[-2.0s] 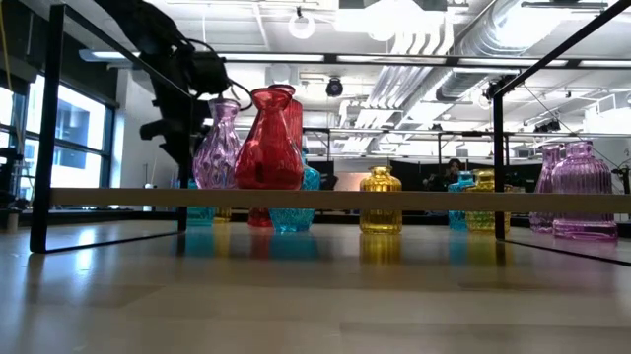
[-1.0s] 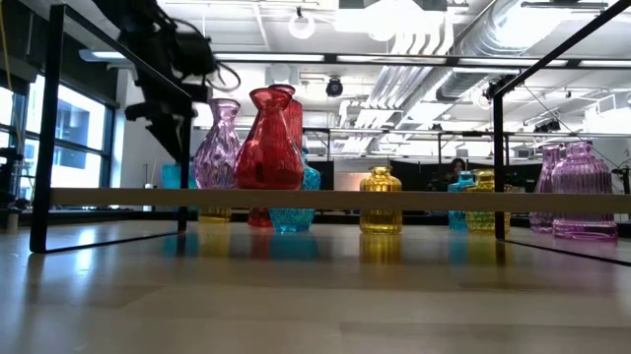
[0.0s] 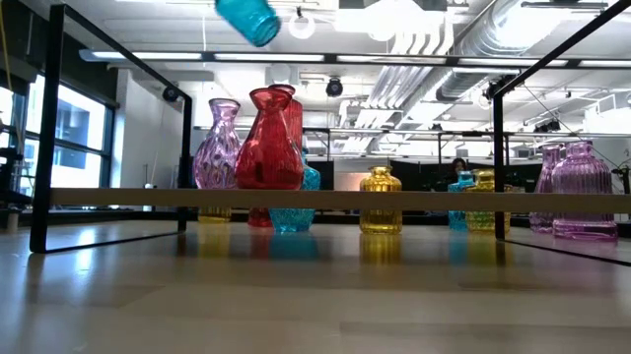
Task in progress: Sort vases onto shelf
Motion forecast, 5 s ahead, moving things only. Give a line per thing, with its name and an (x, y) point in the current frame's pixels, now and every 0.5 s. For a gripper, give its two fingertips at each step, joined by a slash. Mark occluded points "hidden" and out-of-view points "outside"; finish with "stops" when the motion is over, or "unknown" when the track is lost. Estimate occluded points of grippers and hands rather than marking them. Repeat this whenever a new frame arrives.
teal embossed glass vase: (246, 13) (321, 21) (358, 86) (364, 124) (364, 135) (364, 146) (359, 147) stops
robot's left gripper: outside outside (344, 53)/(342, 52) (354, 89)/(352, 89) (352, 98)/(350, 98) (353, 111)/(350, 111) (357, 110)/(348, 109) (365, 50)/(358, 49) outside outside (159, 49)/(157, 44)
robot's right gripper: outside (423, 11)/(423, 11) (423, 11)/(423, 11) (423, 11)/(423, 11) (423, 11)/(423, 11) (422, 11)/(422, 11) (422, 11)/(422, 11) (426, 15)/(426, 15) (409, 47)/(409, 47) (329, 44)/(329, 44) (313, 79)/(313, 79)

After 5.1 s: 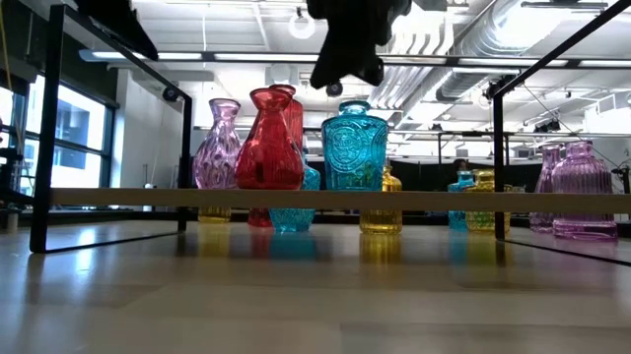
teal embossed glass vase: (355, 148) (356, 147) (364, 147) (404, 146) (434, 144) (597, 146) hidden hidden hidden hidden hidden
robot's left gripper: (159, 58)/(157, 53) (166, 55)/(165, 50) (167, 55)/(165, 50) (167, 55)/(165, 50) (167, 55)/(165, 50) (167, 54)/(165, 49) (165, 55)/(163, 49) (176, 46)/(173, 40) (178, 45)/(175, 38) (198, 46)/(196, 39) (205, 59)/(202, 54)
robot's right gripper: (314, 86)/(314, 86) (328, 107)/(328, 107) (336, 112)/(336, 112) (368, 124)/(368, 124) (400, 131)/(400, 131) (390, 122)/(390, 122) (442, 90)/(442, 90) (552, 73)/(552, 73) outside outside outside

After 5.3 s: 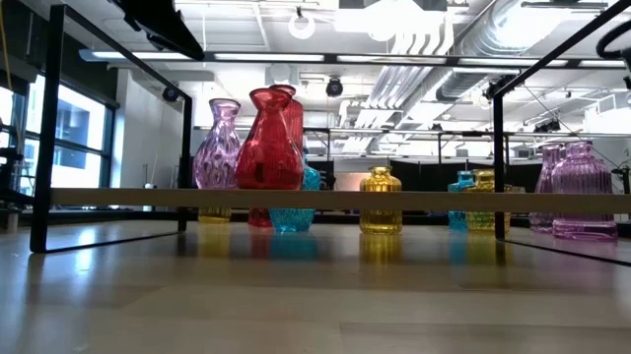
teal embossed glass vase: hidden hidden (629, 212) (629, 212) (629, 212) (629, 212) (629, 206) (629, 165) (569, 62) (502, 0) (430, 20)
robot's right gripper: outside outside outside outside outside outside outside outside (586, 54)/(598, 74) outside/(484, 16) (387, 9)/(410, 41)

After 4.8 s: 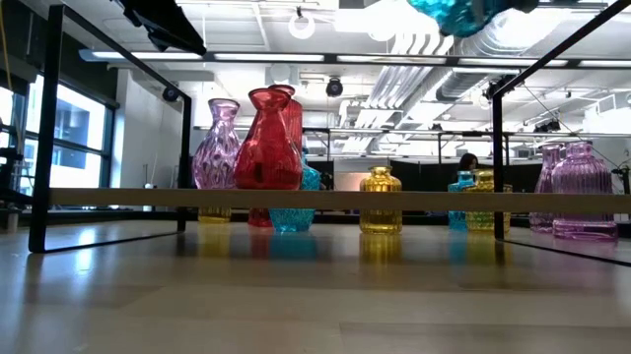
teal embossed glass vase: (456, 0) (390, 49) (378, 83) (365, 117) (358, 138) stops
robot's right gripper: outside/(439, 30) (347, 60)/(382, 88) (330, 90)/(368, 115) (316, 149)/(357, 170) (312, 160)/(359, 182) (311, 160)/(359, 182) (310, 147)/(357, 171) (310, 151)/(357, 175) (309, 158)/(357, 181) (307, 160)/(360, 182) (309, 147)/(363, 166)

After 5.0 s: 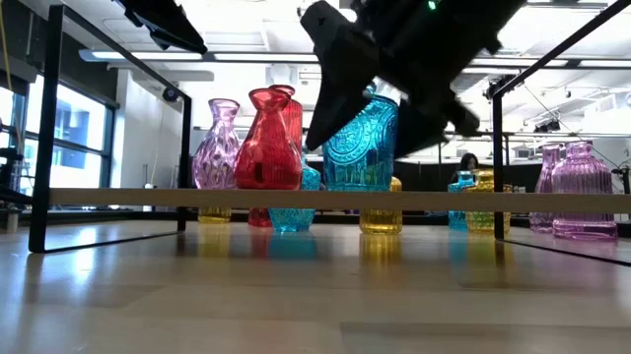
teal embossed glass vase: (361, 138) (363, 138) (365, 139) (367, 140) (367, 140) (386, 141) (414, 145) (439, 149) (448, 150) stops
robot's right gripper: (309, 147)/(363, 166) (323, 82)/(372, 96) (311, 38)/(346, 53) (304, 54)/(306, 55) (288, 88)/(288, 88) (313, 123)/(313, 123) (361, 140)/(361, 140) (400, 145)/(400, 145) (416, 144)/(416, 144) (387, 145)/(387, 145) (398, 149)/(398, 149)

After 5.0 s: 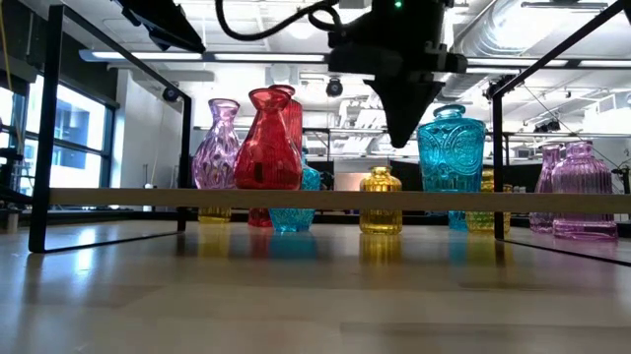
teal embossed glass vase: (452, 150) (463, 151) (468, 151) stops
robot's left gripper: (205, 51)/(201, 43) (205, 50)/(201, 43) (205, 51)/(201, 43) (223, 56)/(222, 50) (230, 62)/(230, 57) (264, 65)/(268, 61) (217, 97)/(221, 95) (218, 118)/(222, 116) (209, 142)/(210, 140) (207, 151)/(205, 149) (217, 159)/(216, 155)
robot's right gripper: (398, 149)/(398, 149) (417, 148)/(417, 148) (405, 138)/(405, 138) (344, 41)/(344, 41) (353, 58)/(353, 58) (366, 70)/(366, 70) (348, 19)/(348, 19) (377, 14)/(377, 14) (385, 18)/(385, 18) stops

